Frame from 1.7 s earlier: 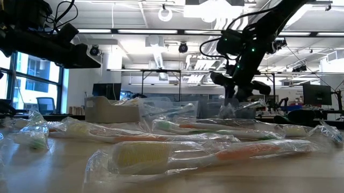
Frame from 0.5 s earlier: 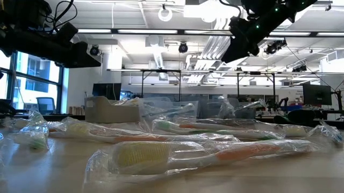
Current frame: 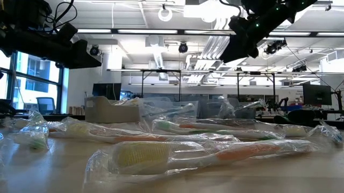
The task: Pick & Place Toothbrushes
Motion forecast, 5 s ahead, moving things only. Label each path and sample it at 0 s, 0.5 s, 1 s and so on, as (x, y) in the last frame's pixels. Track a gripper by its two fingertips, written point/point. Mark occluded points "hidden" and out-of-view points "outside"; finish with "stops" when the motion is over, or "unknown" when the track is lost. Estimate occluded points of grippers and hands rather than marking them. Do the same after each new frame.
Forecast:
robot's left gripper: (98, 65)/(101, 64) (98, 65)/(101, 64) (98, 65)/(101, 64) (98, 66)/(101, 65) (97, 68)/(101, 68) (96, 73)/(99, 72) (95, 75)/(98, 75) (94, 77)/(98, 77) stops
robot's right gripper: (220, 59)/(224, 62) (219, 57)/(220, 58) (214, 50)/(214, 50) (217, 37)/(217, 38) (236, 56)/(235, 57) (280, 103)/(272, 107) (293, 126)/(283, 129) (293, 123)/(283, 126) (288, 125)/(279, 129) (289, 139)/(280, 139) (282, 139)/(280, 139)

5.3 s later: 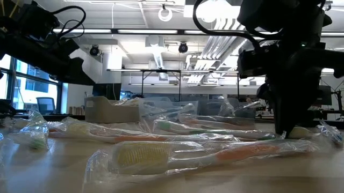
wrapped orange toothbrush: (247, 127) (238, 113) (225, 68) (215, 69) (196, 57) (190, 47) (184, 50) (175, 53) stops
robot's left gripper: (91, 83)/(95, 83) (91, 83)/(95, 84) (92, 82)/(95, 82) (94, 81)/(98, 80) (105, 55)/(107, 51) (105, 48)/(107, 45) (110, 50)/(112, 46) (121, 53)/(123, 50) (145, 61)/(148, 59) (144, 65)/(146, 61) (145, 63)/(147, 59)
robot's right gripper: (281, 139)/(281, 139) (267, 117)/(267, 117) (248, 75)/(248, 75) (236, 76)/(236, 77) (212, 67)/(212, 67) (203, 58)/(203, 58) (195, 61)/(195, 61) (187, 65)/(187, 66) (186, 64)/(186, 64) stops

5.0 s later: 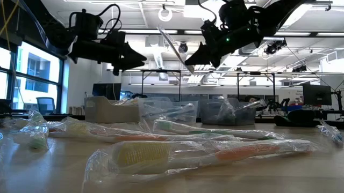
wrapped orange toothbrush: (176, 51) (176, 51) (176, 52) (176, 53) (177, 53) (177, 53) (176, 54) (176, 55) (165, 56) (147, 53) (121, 64)
robot's left gripper: (145, 63)/(147, 59) (160, 45)/(162, 39) (173, 48)/(175, 42) (175, 48)/(176, 43) (175, 46)/(176, 45) (175, 47)/(176, 46) (175, 48)/(176, 47) (175, 48)/(175, 47) (165, 51)/(165, 51) (149, 43)/(149, 43) (121, 59)/(122, 59)
robot's right gripper: (186, 63)/(186, 63) (186, 63)/(186, 63) (186, 64)/(186, 64) (187, 65)/(187, 65) (187, 65)/(187, 65) (187, 65)/(187, 65) (185, 64)/(186, 65) (193, 64)/(194, 66) (212, 69)/(214, 70) stops

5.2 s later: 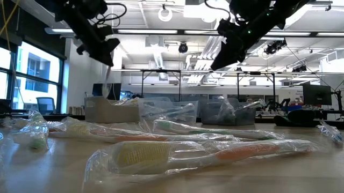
wrapped orange toothbrush: (109, 70) (107, 88) (108, 103) (115, 103) stops
robot's left gripper: (112, 65)/(112, 65) (107, 87)/(108, 87) (108, 92)/(110, 92) (110, 90)/(116, 91) (117, 82)/(122, 83) (117, 82)/(123, 83) (116, 81)/(120, 82) (110, 85)/(115, 87) (108, 76)/(112, 76) (111, 69)/(114, 65) (115, 58)/(118, 54)

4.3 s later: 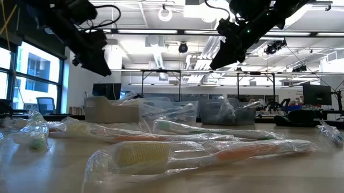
robot's left gripper: (106, 75)/(110, 74) (114, 60)/(116, 56) (116, 56)/(118, 52) (117, 56)/(118, 51) (116, 57)/(118, 52) (116, 56)/(118, 52) (116, 56)/(118, 52) (116, 56)/(118, 52) (116, 58)/(117, 54) (114, 60)/(116, 56) (114, 61)/(116, 56)
robot's right gripper: (210, 67)/(212, 69) (210, 67)/(212, 69) (210, 67)/(212, 69) (209, 64)/(211, 68) (238, 75)/(238, 80) (285, 82)/(280, 88) (312, 81)/(302, 86) (328, 103)/(315, 104) outside/(326, 125) outside/(325, 126) outside/(324, 141)

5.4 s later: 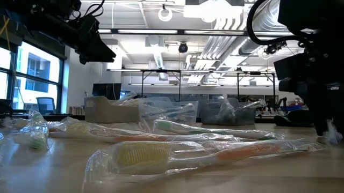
wrapped blue toothbrush: (332, 134) (325, 133) (320, 132) (288, 120) (257, 110) (223, 91) (194, 65) (180, 48) (166, 64) (165, 85) (169, 95)
robot's right gripper: (341, 147)/(325, 143) (329, 145)/(326, 144) (318, 142)/(317, 142) (277, 118)/(277, 118) (252, 111)/(252, 111) (213, 89)/(213, 89) (192, 65)/(192, 64) (176, 44)/(176, 44) (163, 60)/(163, 60) (164, 87)/(164, 87) (170, 94)/(170, 94)

